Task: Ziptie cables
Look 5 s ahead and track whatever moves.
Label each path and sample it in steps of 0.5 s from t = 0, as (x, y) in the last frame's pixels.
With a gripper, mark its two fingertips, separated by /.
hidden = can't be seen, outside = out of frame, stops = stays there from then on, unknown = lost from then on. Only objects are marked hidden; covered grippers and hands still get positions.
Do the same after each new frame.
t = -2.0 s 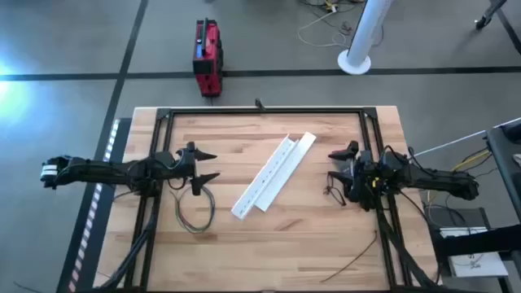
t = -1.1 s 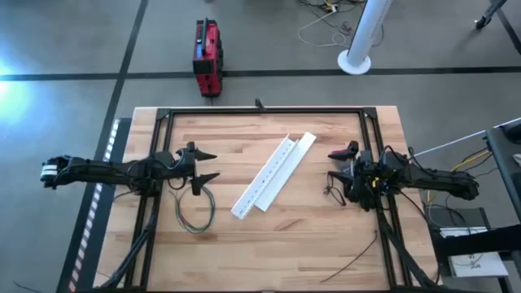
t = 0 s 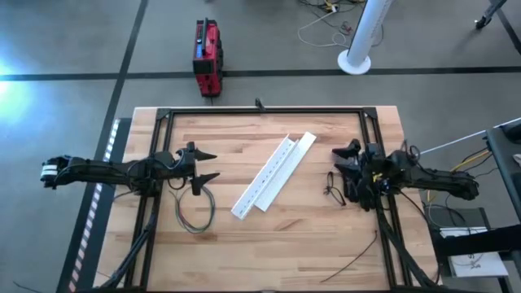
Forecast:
white slotted cable duct: (264, 177) (264, 177) (264, 177) (264, 177) (264, 177) (264, 177) (264, 177) (264, 176) (266, 174) (268, 172) (269, 168)
left gripper: (217, 156)/(220, 173) (217, 156)/(220, 173) (217, 155)/(220, 173) (217, 154)/(220, 171) (217, 152)/(221, 170) (218, 153)/(221, 170) (221, 157)/(223, 173) (225, 164)/(228, 177) (233, 174)/(237, 185) (241, 184)/(246, 192) (247, 186)/(253, 193)
right gripper: (331, 150)/(334, 165) (329, 146)/(326, 159) (318, 158)/(315, 169) (305, 174)/(303, 183) (292, 190)/(291, 197) (289, 197)/(288, 202) (288, 201)/(288, 204) (290, 201)/(290, 204) (293, 200)/(293, 203) (296, 199)/(296, 201) (298, 198)/(298, 200)

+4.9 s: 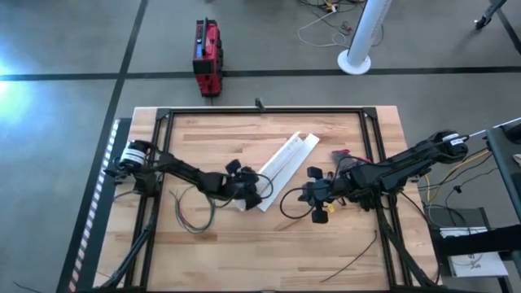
white slotted cable duct: (269, 171) (268, 154) (266, 137) (265, 132) stops
white flat duct cover: (288, 173) (290, 174) (292, 176) (293, 176) (294, 172) (291, 162) (284, 153) (282, 150) stops
left gripper: (247, 192)/(253, 198) (247, 163)/(251, 172) (247, 135)/(250, 147) (259, 140)/(265, 156) (266, 165)/(272, 176) (269, 173)/(274, 181) (258, 158)/(261, 169) (229, 175)/(227, 187) (206, 187)/(201, 200) (207, 186)/(200, 195) (208, 188)/(200, 195)
right gripper: (298, 198)/(298, 200) (298, 197)/(298, 200) (297, 197)/(297, 200) (298, 195)/(298, 198) (299, 192)/(299, 195) (298, 191)/(298, 194) (300, 195)/(300, 197) (298, 196)/(298, 199) (291, 195)/(291, 197) (291, 202)/(292, 207) (293, 203)/(294, 211)

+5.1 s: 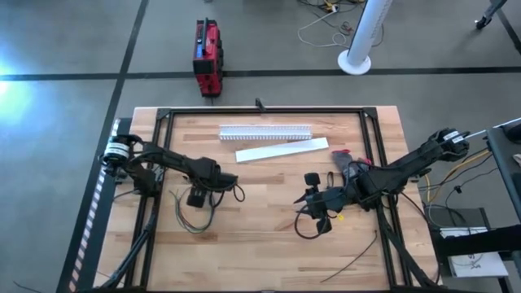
multicolored cable bundle: (195, 207) (197, 205) (213, 197) (240, 198) (245, 199) (246, 200) (246, 200) (246, 200) (246, 200) (245, 200) (233, 197)
black zip tie: (353, 260) (353, 260) (353, 260) (353, 260) (353, 260) (355, 262) (355, 262) (357, 263) (362, 261) (364, 256) (322, 212)
left gripper: (208, 188)/(200, 195) (211, 191)/(209, 194) (234, 190)/(234, 193) (255, 190)/(255, 194) (260, 190)/(260, 194) (262, 191)/(262, 195) (261, 191)/(261, 195) (261, 191)/(261, 195) (261, 191)/(261, 194) (261, 190)/(261, 193) (245, 184)/(245, 187)
right gripper: (293, 203)/(295, 212) (302, 201)/(304, 210) (325, 207)/(328, 218) (347, 226)/(355, 236) (361, 230)/(370, 239) (370, 232)/(378, 242) (372, 234)/(379, 241) (375, 235)/(378, 239) (373, 231)/(376, 233) (368, 221)/(370, 223) (335, 195)/(336, 197)

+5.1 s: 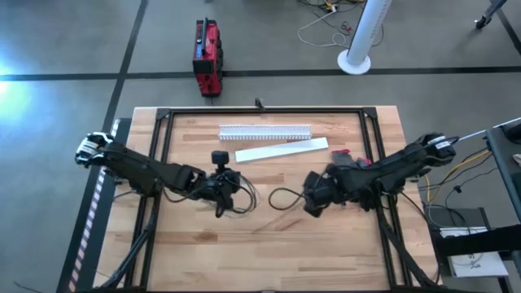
multicolored cable bundle: (230, 196) (229, 201) (247, 204) (252, 209) (251, 211) (255, 212) stops
black zip tie: (313, 203) (262, 206) (258, 205) (258, 205) (259, 206) (257, 206) (243, 219) (242, 225) (240, 230) stops
left gripper: (242, 182)/(242, 186) (247, 180)/(247, 182) (269, 187)/(269, 189) (273, 196)/(274, 202) (273, 195)/(274, 208) (253, 200)/(258, 212) (243, 199)/(247, 209) (240, 192)/(244, 204) (238, 186)/(242, 199) (245, 187)/(246, 197) (249, 188)/(250, 199)
right gripper: (328, 190)/(330, 192) (290, 182)/(291, 185) (285, 179)/(286, 181) (282, 179)/(284, 181) (279, 179)/(280, 181) (273, 180)/(274, 182) (256, 186)/(256, 189) (247, 190)/(247, 192) (237, 194)/(237, 196) (245, 195)/(247, 199) (253, 208)/(254, 211)

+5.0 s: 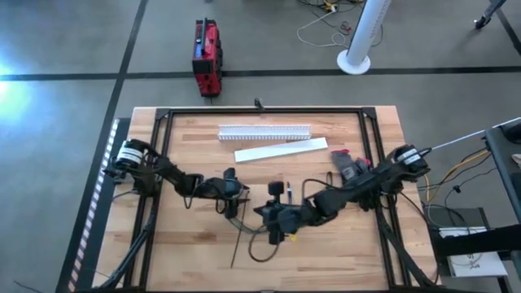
black zip tie: (240, 230) (241, 230) (241, 230) (240, 234) (240, 236) (239, 237) (239, 238) (238, 238) (240, 234) (242, 225) (242, 218)
left gripper: (249, 188)/(250, 199) (251, 191)/(252, 197) (251, 193)/(251, 195) (250, 196)/(250, 198) (251, 199)/(251, 200) (250, 200)/(250, 202) (249, 199)/(249, 202) (249, 199)/(249, 202) (249, 196)/(249, 198) (245, 188)/(245, 191) (239, 181)/(239, 184)
right gripper: (253, 208)/(254, 211) (256, 206)/(256, 209) (256, 207)/(256, 210) (251, 202)/(252, 208) (247, 196)/(247, 206) (247, 197)/(247, 206) (247, 199)/(247, 204) (246, 200)/(246, 203) (247, 198)/(247, 204) (250, 208)/(251, 217) (251, 228)/(253, 238)

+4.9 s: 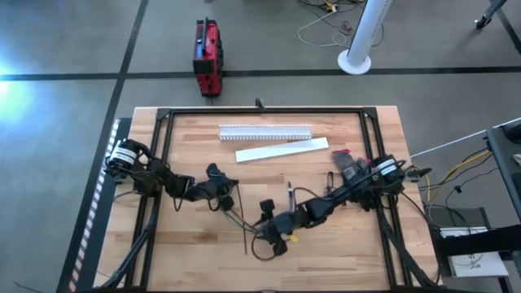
black zip tie: (243, 217) (242, 221) (242, 222) (242, 223) (242, 223) (242, 223) (246, 225) (246, 230) stops
left gripper: (239, 181)/(239, 183) (240, 184)/(240, 186) (242, 185)/(242, 187) (242, 185)/(242, 187) (242, 185)/(242, 187) (242, 185)/(242, 187) (244, 192)/(244, 195) (242, 211)/(242, 213) (241, 220)/(241, 222) stops
right gripper: (252, 225)/(255, 234) (243, 243)/(245, 256) (239, 244)/(243, 256) (238, 248)/(243, 258) (237, 248)/(243, 256) (239, 247)/(243, 251) (238, 244)/(240, 247) (238, 239)/(239, 242) (241, 238)/(241, 241) stops

